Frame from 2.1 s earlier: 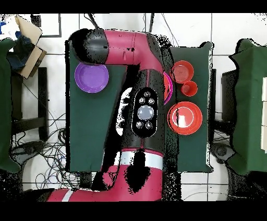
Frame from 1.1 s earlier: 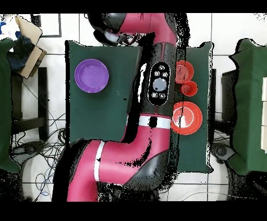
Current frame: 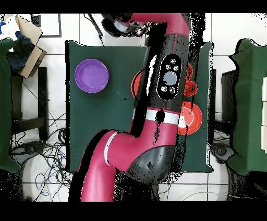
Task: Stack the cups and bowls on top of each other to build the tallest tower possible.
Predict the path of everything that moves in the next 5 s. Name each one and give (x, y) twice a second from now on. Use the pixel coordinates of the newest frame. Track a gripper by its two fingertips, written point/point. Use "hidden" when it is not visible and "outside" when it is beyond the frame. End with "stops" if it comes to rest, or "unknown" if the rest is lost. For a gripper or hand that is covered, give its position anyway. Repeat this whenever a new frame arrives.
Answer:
gripper: (131, 25)/(139, 31) (133, 21)/(141, 28) (132, 22)/(140, 27) (127, 24)/(135, 29) (123, 29)/(131, 33) (126, 31)/(134, 35) (130, 36)/(138, 39) (133, 36)/(140, 39) (134, 33)/(142, 36) (138, 34)/(146, 37) (145, 35)/(153, 38)

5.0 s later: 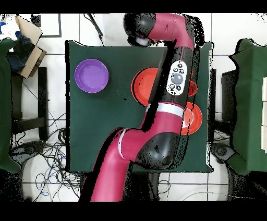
gripper: (145, 35)/(153, 38) (152, 38)/(160, 41) (160, 41)/(168, 45) (165, 45)/(173, 48) (168, 46)/(176, 49) (172, 49)/(180, 52) (170, 54)/(178, 57) (167, 55)/(175, 59) (168, 57)/(175, 60) (169, 59)/(177, 62) (171, 60)/(179, 63)

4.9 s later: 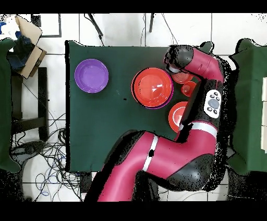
small red bowl: (182, 72) (182, 72) (182, 72) (182, 72) (181, 71) (180, 70) (180, 69) (181, 65) (184, 63) (187, 58) (194, 52)
gripper: (171, 60)/(178, 62) (171, 62)/(179, 64) (169, 63)/(176, 66) (166, 64)/(174, 66) (166, 64)/(173, 67) (171, 64)/(171, 64) (172, 63)/(172, 63) (173, 59)/(173, 59) (174, 57)/(174, 57) (178, 52)/(178, 52) (186, 42)/(186, 42)

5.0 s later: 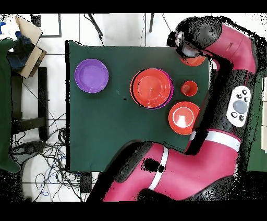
small red bowl: (193, 52) (198, 50) (190, 52) (174, 55) hidden hidden hidden (155, 60) (151, 65) (147, 70) (150, 75)
gripper: (185, 44)/(185, 44) (190, 41)/(190, 41) (181, 43)/(181, 43) (163, 46)/(163, 46) (143, 47)/(143, 47) (135, 49)/(135, 49) (139, 51)/(139, 51) (141, 53)/(141, 53) (138, 60)/(138, 60) (136, 65)/(136, 65) (138, 69)/(138, 69)

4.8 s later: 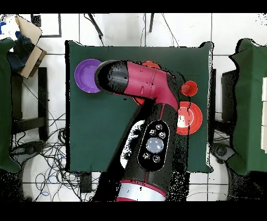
small red bowl: (149, 75) (151, 77) (151, 82) (151, 85) (151, 87) stops
gripper: (137, 68)/(137, 68) (139, 71)/(139, 71) (140, 78)/(140, 78) (140, 84)/(140, 84) (141, 87)/(141, 87) (142, 86)/(142, 86) (144, 85)/(144, 85) (144, 87)/(144, 87) (143, 88)/(143, 88) (143, 85)/(143, 85) (141, 84)/(146, 86)

